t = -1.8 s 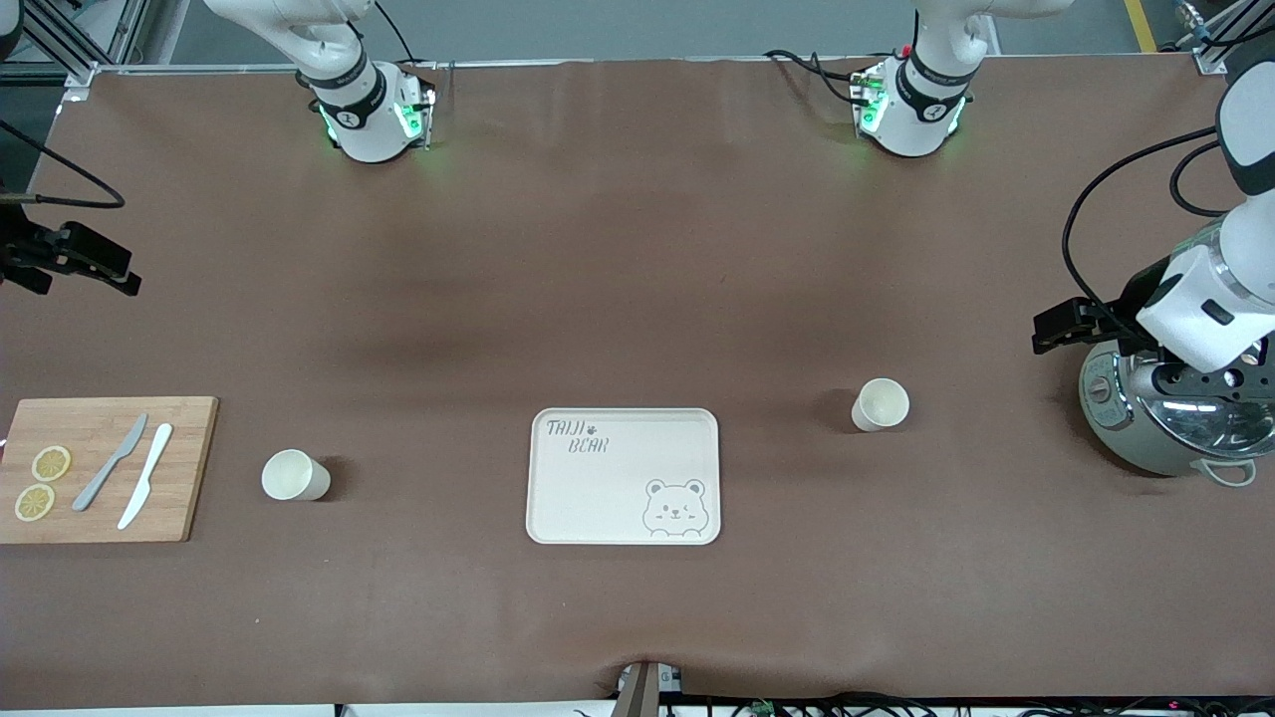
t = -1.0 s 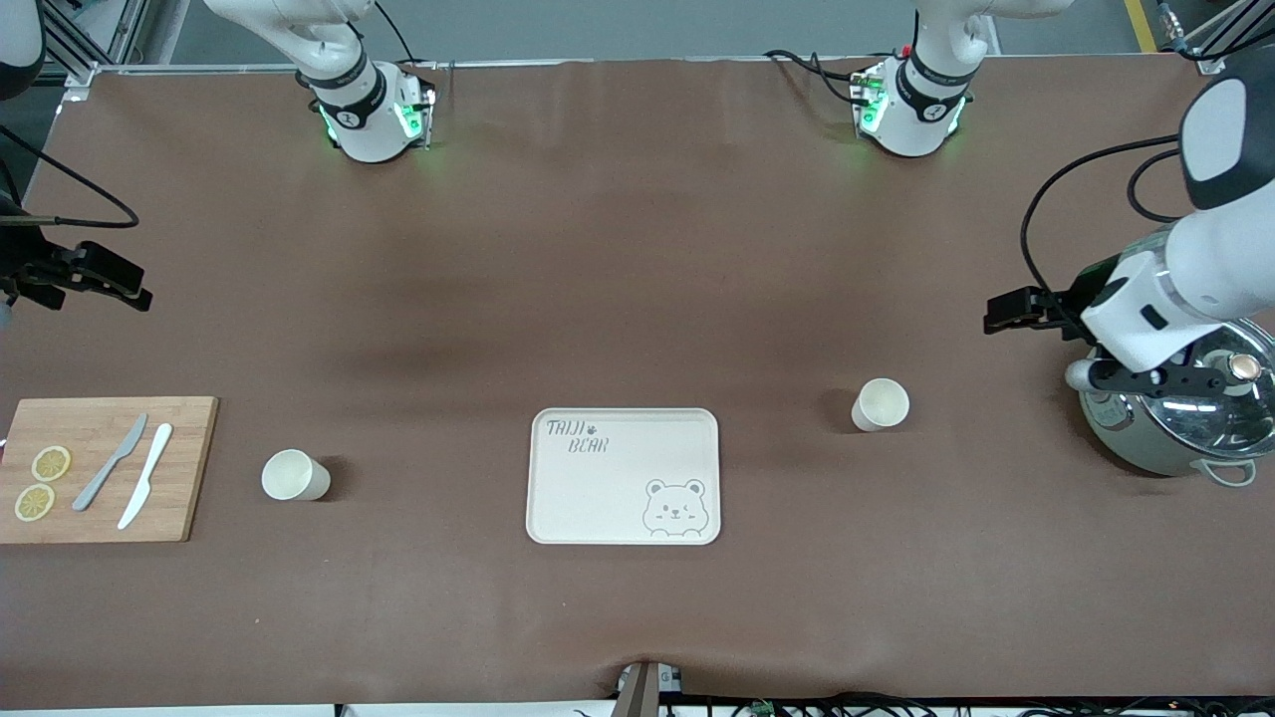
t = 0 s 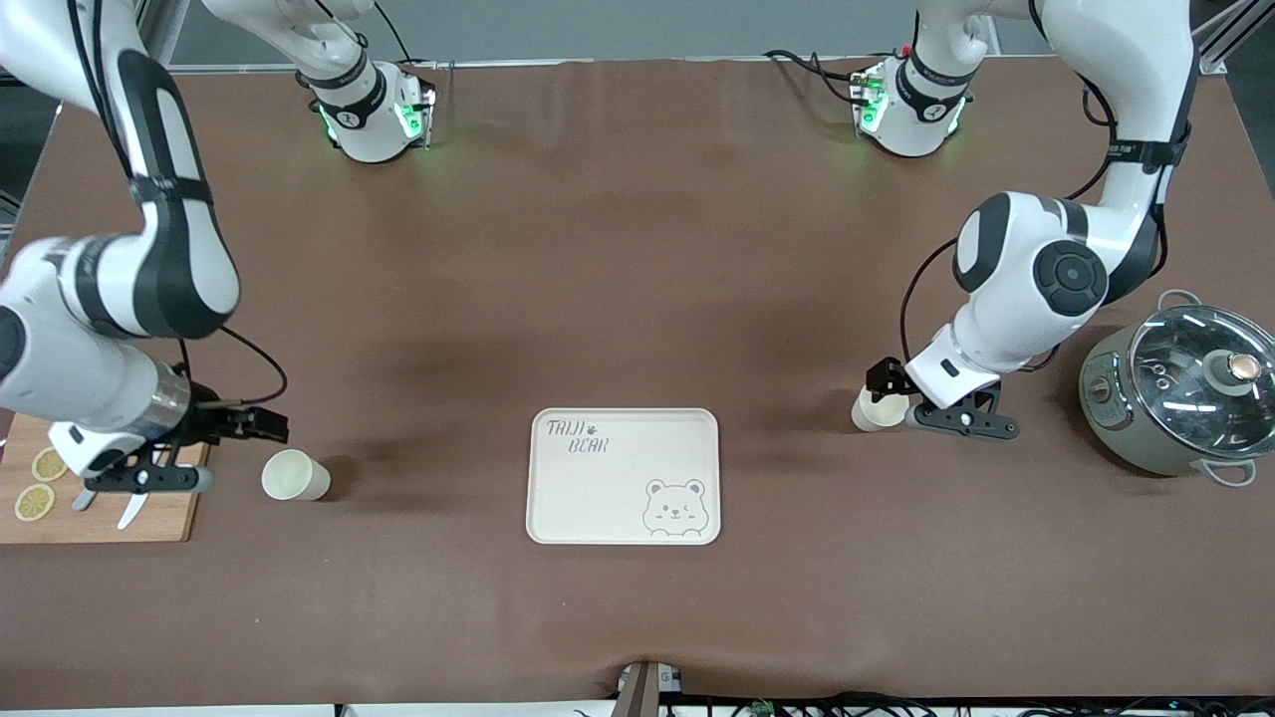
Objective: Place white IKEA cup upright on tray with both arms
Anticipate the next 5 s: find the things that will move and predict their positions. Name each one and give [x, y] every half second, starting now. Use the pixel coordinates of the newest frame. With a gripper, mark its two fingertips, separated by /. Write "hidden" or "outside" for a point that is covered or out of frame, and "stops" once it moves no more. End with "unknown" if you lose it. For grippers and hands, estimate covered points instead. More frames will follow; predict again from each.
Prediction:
white cup: [295, 476] [295, 476] [295, 476] [295, 476] [298, 479] [302, 484] [326, 495] [388, 499] [461, 488] [519, 473] [553, 465]
white cup: [879, 404] [879, 404] [879, 404] [878, 406] [874, 414] [865, 423] [818, 447] [748, 462] [701, 469] [681, 472] [674, 470]
robot's left gripper: [875, 397]/[934, 407] [887, 401]/[943, 413] [879, 396]/[933, 407] [874, 399]/[927, 411] [884, 408]/[910, 414] [883, 432]/[884, 433] [840, 455]/[841, 455] [761, 467]/[762, 468] [718, 475]/[719, 475] [696, 478]/[698, 478] [690, 473]/[691, 472]
robot's right gripper: [219, 437]/[282, 435] [252, 481]/[308, 481] [271, 488]/[325, 489] [288, 477]/[341, 477] [311, 477]/[329, 475] [312, 480]/[314, 480] [335, 491]/[336, 491] [396, 496]/[398, 496] [472, 477]/[474, 477] [523, 468]/[525, 467] [566, 460]/[568, 460]

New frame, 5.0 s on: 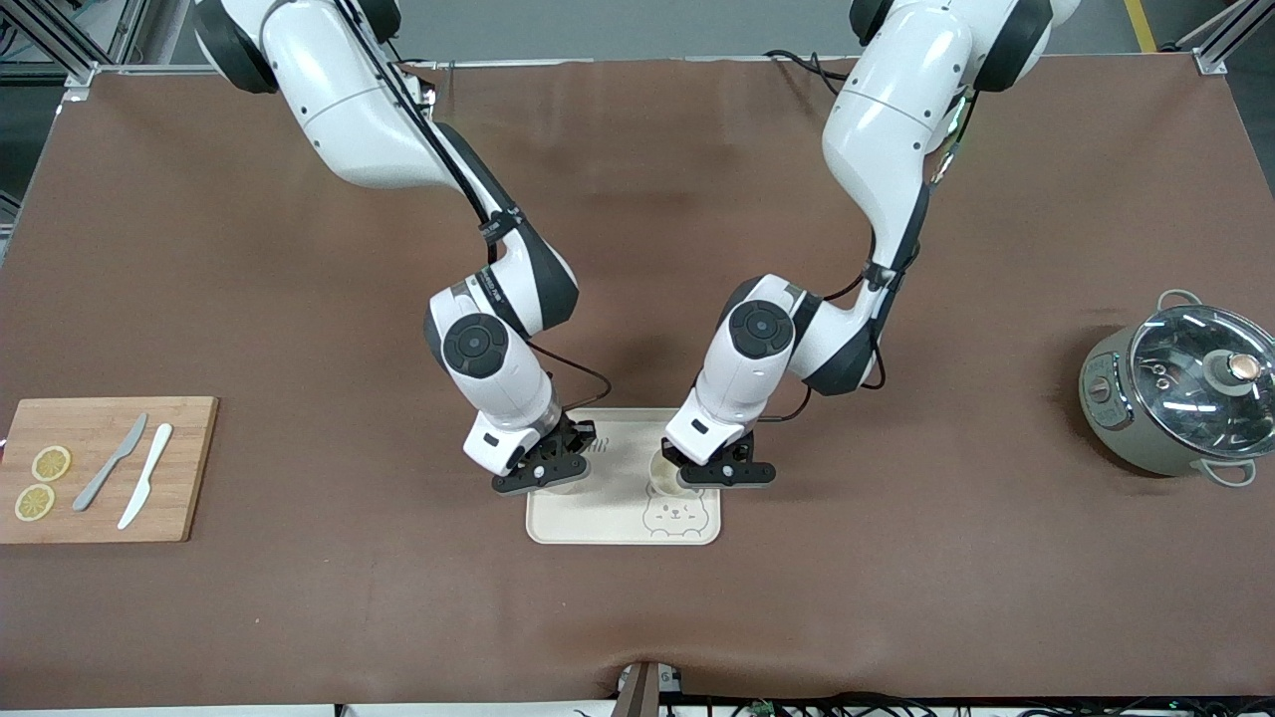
robot's left gripper: [690, 473]/[692, 473] [692, 474]/[694, 474] [693, 474]/[694, 474] [680, 480]/[707, 478] [739, 486]/[801, 480] [887, 494]/[957, 499] [1032, 430]/[1111, 440] [1073, 332]/[1159, 343] [1028, 287]/[1112, 306] [1025, 289]/[1109, 304] [1020, 302]/[1103, 317]
robot's right gripper: [567, 460]/[569, 459] [566, 461]/[575, 458] [543, 473]/[593, 461] [470, 490]/[530, 482] [338, 483]/[403, 484] [239, 458]/[305, 467] [169, 406]/[236, 412] [124, 331]/[193, 335] [68, 278]/[145, 281] [59, 260]/[140, 262] [62, 256]/[143, 257]

